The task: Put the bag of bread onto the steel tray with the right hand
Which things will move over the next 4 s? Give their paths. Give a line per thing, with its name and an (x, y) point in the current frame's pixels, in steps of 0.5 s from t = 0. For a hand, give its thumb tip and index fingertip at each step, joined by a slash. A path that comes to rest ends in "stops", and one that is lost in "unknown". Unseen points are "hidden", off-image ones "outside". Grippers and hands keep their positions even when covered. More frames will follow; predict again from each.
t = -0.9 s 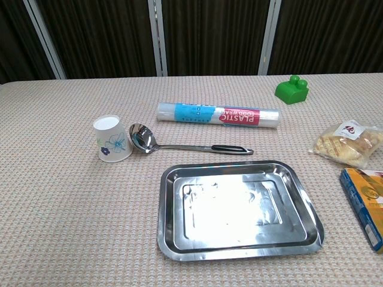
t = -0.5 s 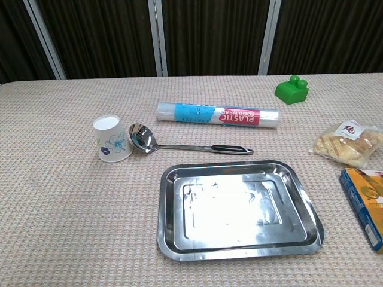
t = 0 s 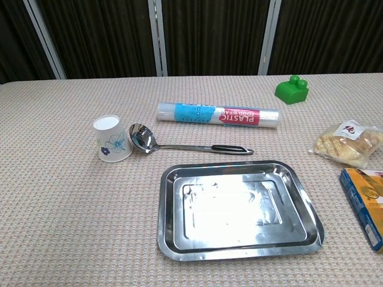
clear bag of bread: (349, 143) (349, 143) (349, 143) (349, 143) (349, 143) (349, 141) (347, 131) (298, 138) (243, 173)
robot hand with orange thumb: outside outside (366, 146)/(336, 77) (354, 151)/(327, 94) (338, 158)/(315, 111) (340, 157)/(321, 119) (332, 143)/(323, 116) (282, 156)/(268, 125) (238, 193)/(206, 150)

